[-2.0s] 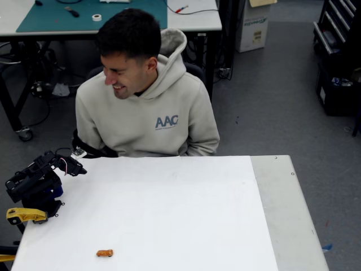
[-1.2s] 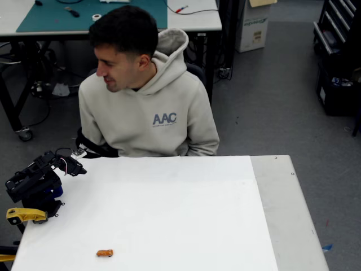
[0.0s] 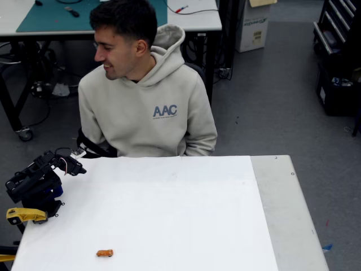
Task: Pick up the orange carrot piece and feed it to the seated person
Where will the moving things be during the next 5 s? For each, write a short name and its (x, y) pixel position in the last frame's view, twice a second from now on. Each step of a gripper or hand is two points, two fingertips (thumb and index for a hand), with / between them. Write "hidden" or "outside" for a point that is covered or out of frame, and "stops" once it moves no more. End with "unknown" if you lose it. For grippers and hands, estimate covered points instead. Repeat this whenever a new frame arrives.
gripper: (85, 175)/(86, 174) (85, 175)/(85, 175) (86, 175)/(86, 175) (91, 173)/(91, 172) (99, 180)/(100, 180) (106, 196)/(107, 196) (105, 210)/(105, 210) (98, 235)/(98, 235) (98, 255)/(98, 255) (100, 256)/(100, 256) (103, 255)/(111, 255)

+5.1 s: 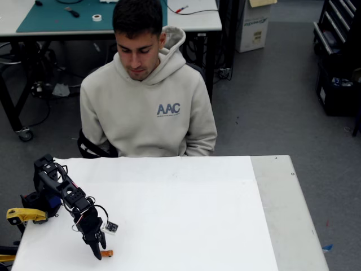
orange carrot piece: (105, 253) (105, 253) (105, 253) (105, 251) (105, 251) (112, 245) (118, 222) (117, 200) (125, 167) (122, 145) (111, 106)
gripper: (103, 255)/(113, 254) (99, 255)/(109, 255) (99, 254)/(109, 255) (99, 254)/(101, 255) (99, 254)/(101, 255) (105, 248)/(108, 248) (113, 229)/(115, 229) (112, 203)/(114, 203) (120, 168)/(122, 168) (124, 147)/(125, 148) (105, 99)/(107, 100)

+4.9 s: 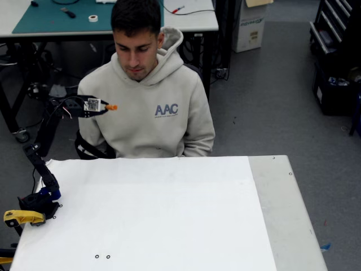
orange carrot piece: (111, 107) (108, 99) (105, 91) (112, 86) (121, 81) (130, 77) (133, 77) (136, 80) hidden hidden hidden
black computer mouse: hidden hidden hidden hidden hidden (69, 265) (73, 265) (79, 265) (83, 265) (85, 267) (80, 264)
hand on the left: outside outside outside outside outside (58, 269)/(71, 259) (63, 268)/(76, 258) (69, 268)/(83, 256) (77, 268)/(89, 255) (79, 263)/(89, 260) (73, 270)/(78, 257)
gripper: (111, 107)/(112, 108) (95, 87)/(97, 88) (103, 88)/(104, 89) (120, 88)/(122, 89) (128, 78)/(129, 79) (128, 72)/(130, 73) (131, 74)/(133, 75) (132, 74)/(133, 76) (133, 76)/(135, 77) (133, 76)/(134, 77) (134, 76)/(143, 84)

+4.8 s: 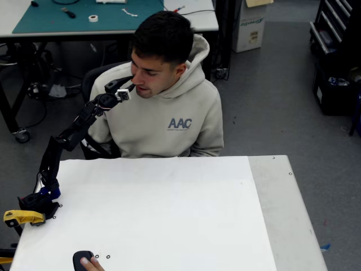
orange carrot piece: hidden (138, 81) (139, 81) (139, 80) (139, 80) (139, 80) (140, 80) (138, 79) (133, 76) (129, 74) (128, 72)
black computer mouse: (85, 266) (74, 261) (64, 253) (66, 254) (66, 257) (61, 264) (52, 270) hidden hidden hidden hidden
hand on the left: (78, 270)/(82, 260) (66, 269)/(71, 252) (56, 259)/(61, 246) (59, 261)/(65, 249) (60, 264)/(66, 254) (58, 268)/(65, 259) outside outside outside outside outside
hand on the right: outside outside outside outside outside outside outside outside (152, 121)/(151, 124) (139, 114)/(133, 119) (136, 125)/(125, 134)
gripper: (134, 76)/(139, 80) (132, 75)/(141, 82) (123, 70)/(132, 76) (120, 69)/(120, 70) (120, 70)/(120, 70) (125, 81)/(125, 82) (121, 92)/(121, 92) (99, 97)/(99, 97) (87, 115)/(87, 115) (95, 143)/(95, 143) (91, 164)/(91, 164)

